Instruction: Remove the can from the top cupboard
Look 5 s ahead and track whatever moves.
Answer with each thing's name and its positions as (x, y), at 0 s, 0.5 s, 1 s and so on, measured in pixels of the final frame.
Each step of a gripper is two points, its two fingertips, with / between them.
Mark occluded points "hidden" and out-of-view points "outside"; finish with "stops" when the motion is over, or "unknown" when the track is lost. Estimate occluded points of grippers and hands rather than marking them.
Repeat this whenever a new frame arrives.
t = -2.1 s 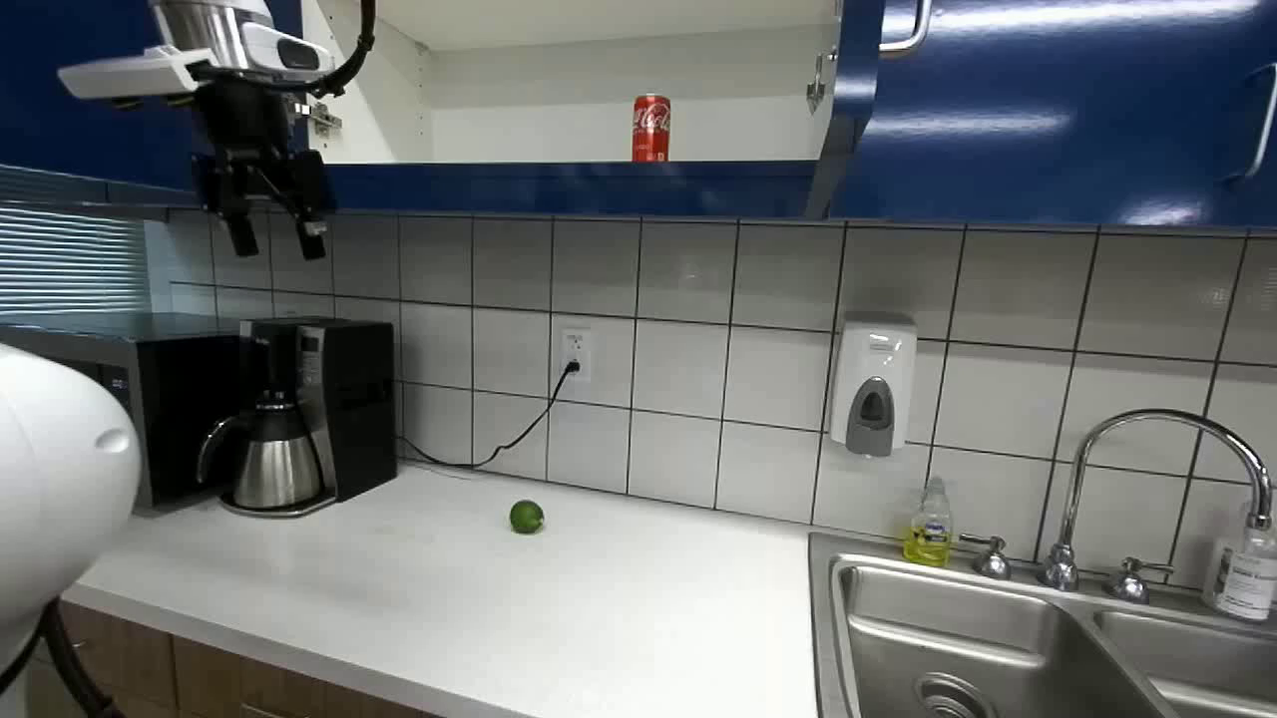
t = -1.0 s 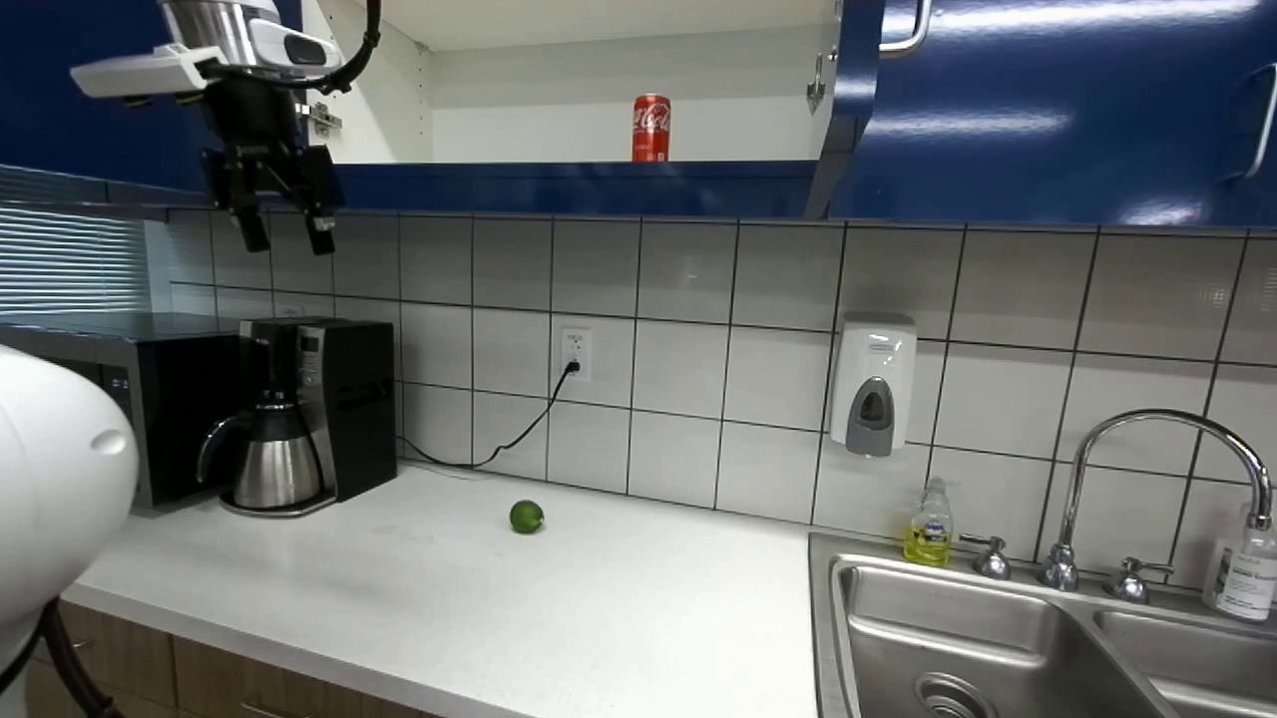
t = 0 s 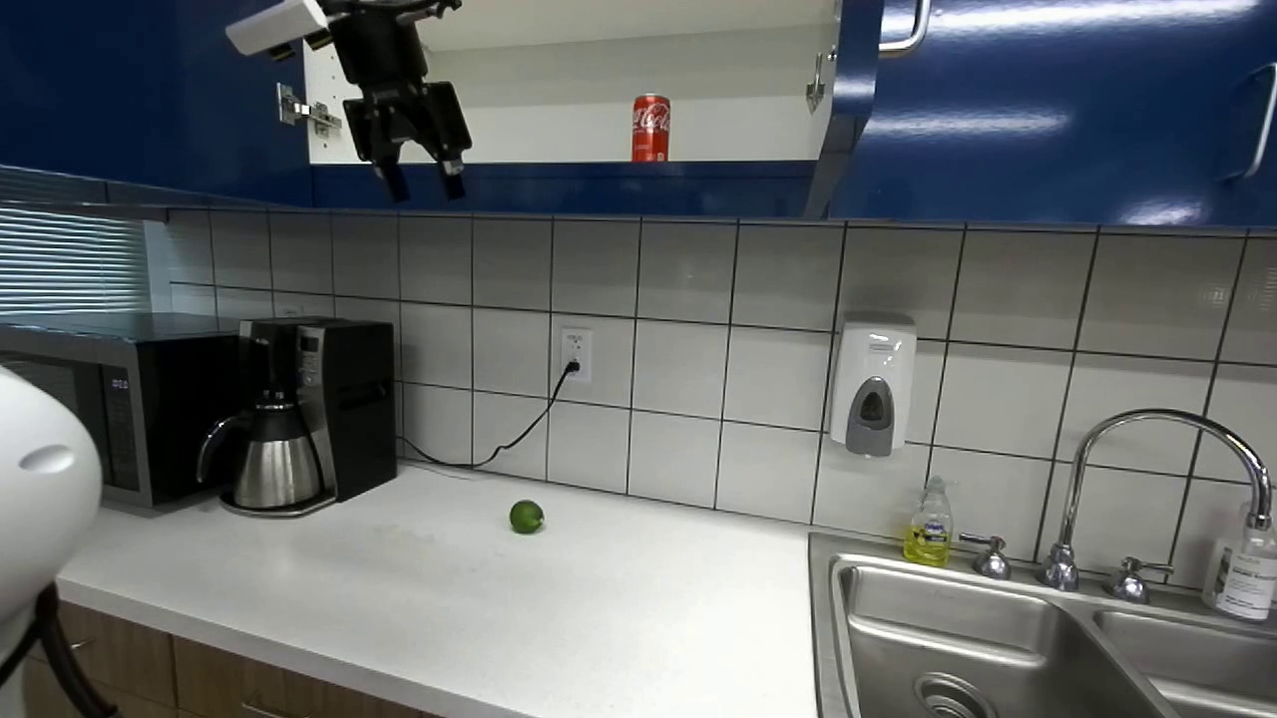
gripper: (460, 198)/(406, 202) (506, 170)/(453, 177) (537, 142)/(484, 150) (572, 117)/(521, 124) (596, 92)/(546, 99) (624, 96)/(575, 106) (642, 118)/(595, 128) (652, 120)/(606, 129) (665, 125)/(620, 134) (672, 131)/(627, 140) (667, 137)/(636, 143)

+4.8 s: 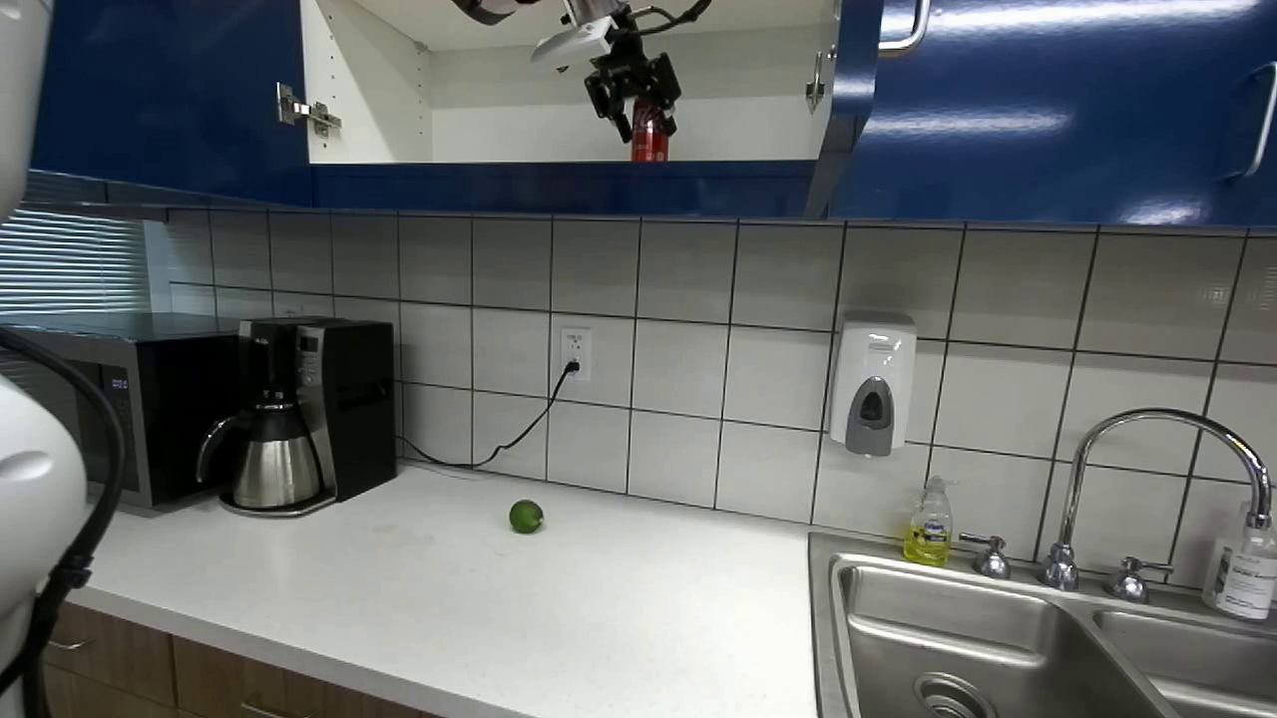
red Coca-Cola can: (651, 130) (649, 130) (645, 128) (644, 114) (632, 94) (611, 64) (585, 42) (543, 42) (499, 53) (471, 78) (467, 142)
gripper: (671, 133)/(630, 141) (665, 138)/(636, 143) (661, 135)/(632, 140) (661, 114)/(631, 120) (649, 96)/(620, 101) (628, 63)/(598, 69) (605, 38)/(574, 46) (562, 40)/(530, 48) (518, 52)/(485, 61) (490, 76)/(457, 84) (489, 139)/(456, 145)

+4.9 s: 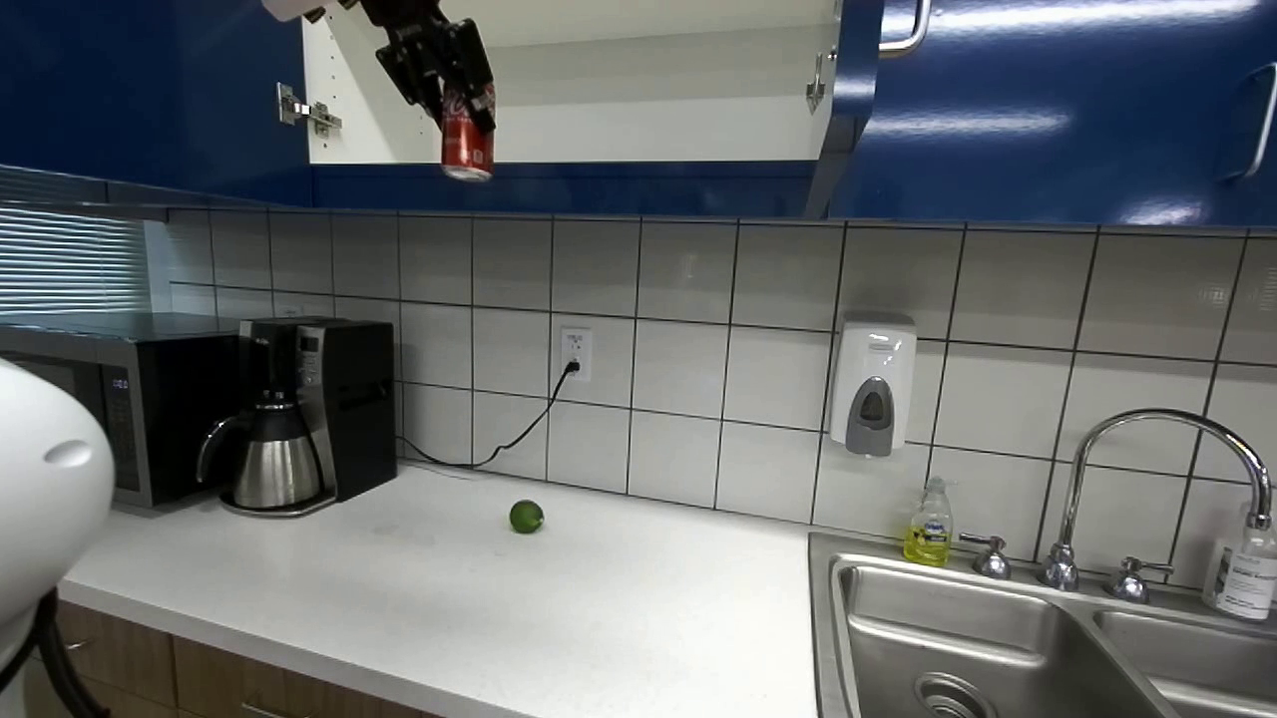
red Coca-Cola can: (467, 132) (465, 214) (470, 294) (474, 361) (474, 397) (473, 420) (473, 437) (474, 437) (475, 437) (474, 441) (477, 453)
gripper: (489, 129)/(455, 135) (484, 215)/(451, 217) (489, 301)/(456, 300) (493, 370)/(460, 367) (492, 398)/(460, 393) (491, 425)/(459, 419) (493, 437)/(461, 431) (493, 437)/(462, 431) (493, 437)/(462, 431) (493, 440)/(461, 434) (493, 456)/(462, 449)

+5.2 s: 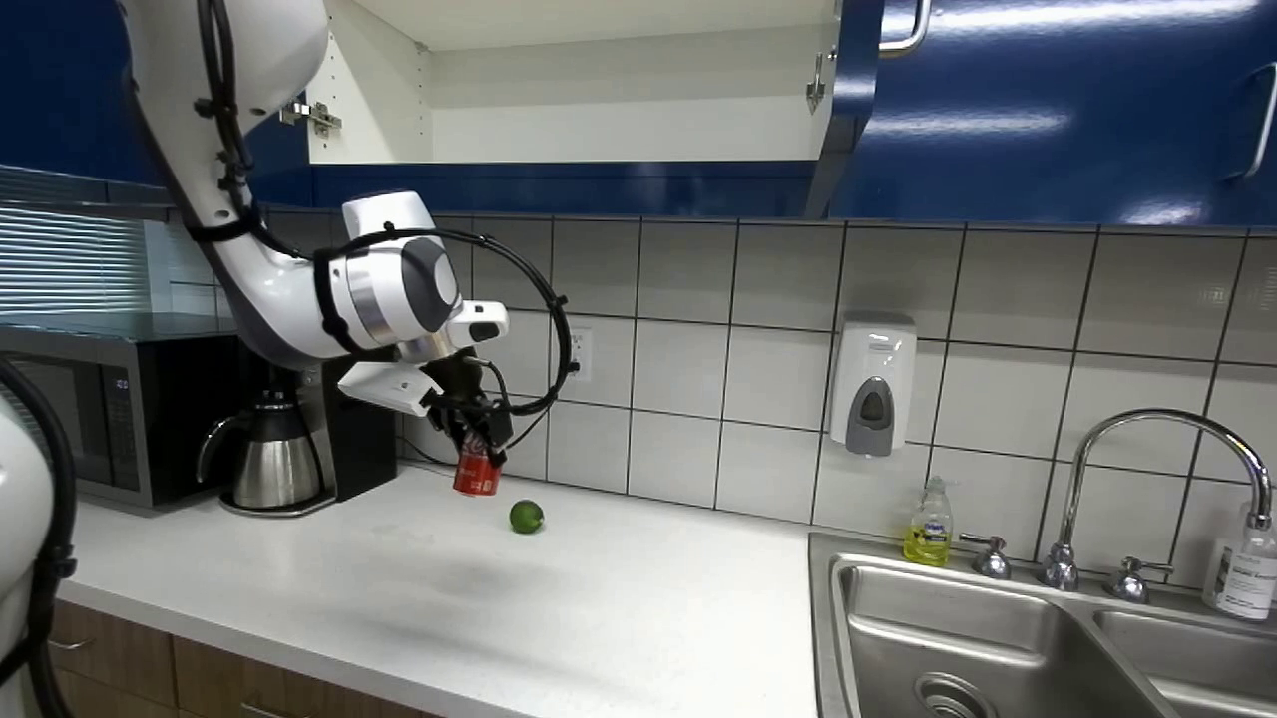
red Coca-Cola can: (479, 459) (495, 466) (503, 489) (508, 515) (505, 535) (500, 549) stops
gripper: (498, 462)/(467, 455) (513, 467)/(481, 462) (519, 489)/(486, 484) (526, 515)/(493, 510) (523, 534)/(490, 529) (513, 554)/(480, 548) (518, 558)/(487, 551) (524, 552)/(494, 546) (525, 552)/(494, 546) (528, 551)/(490, 544) (530, 551)/(484, 542)

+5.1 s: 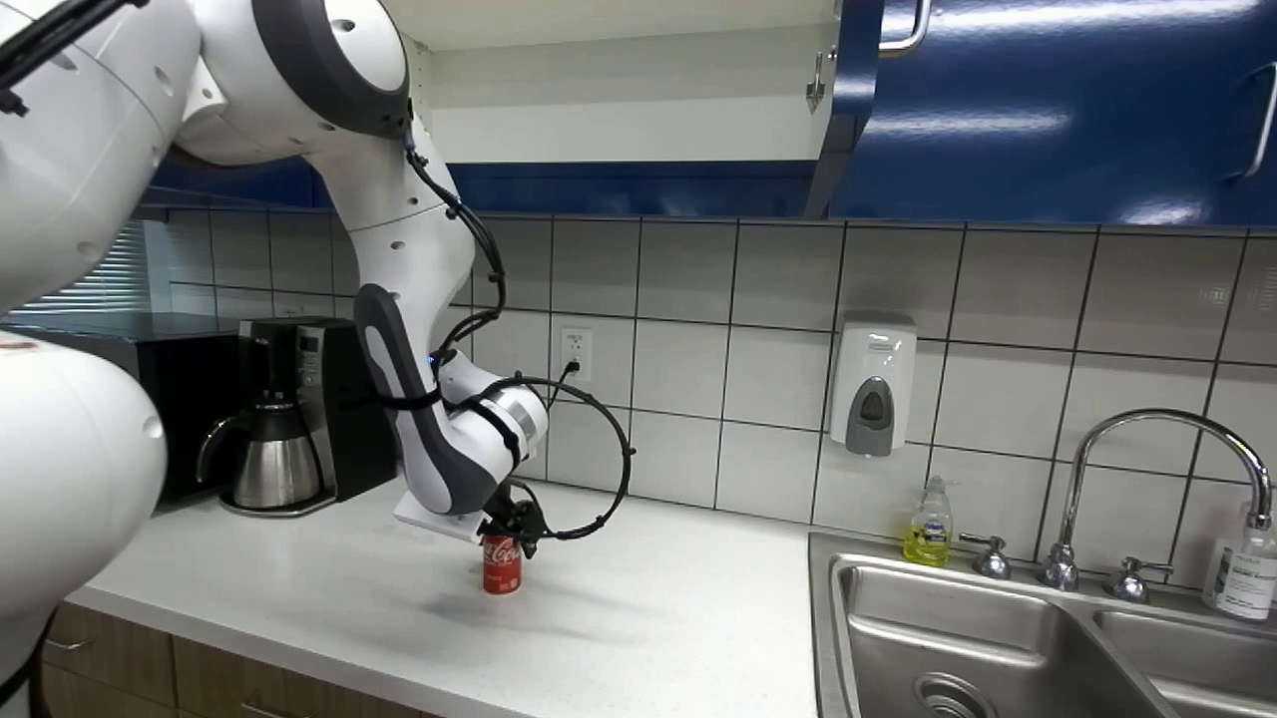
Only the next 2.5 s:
gripper: (529, 552)/(482, 543) (516, 546)/(469, 535) (507, 535)/(458, 524) (486, 528)/(434, 519) (469, 515)/(417, 505) (471, 491)/(420, 482)

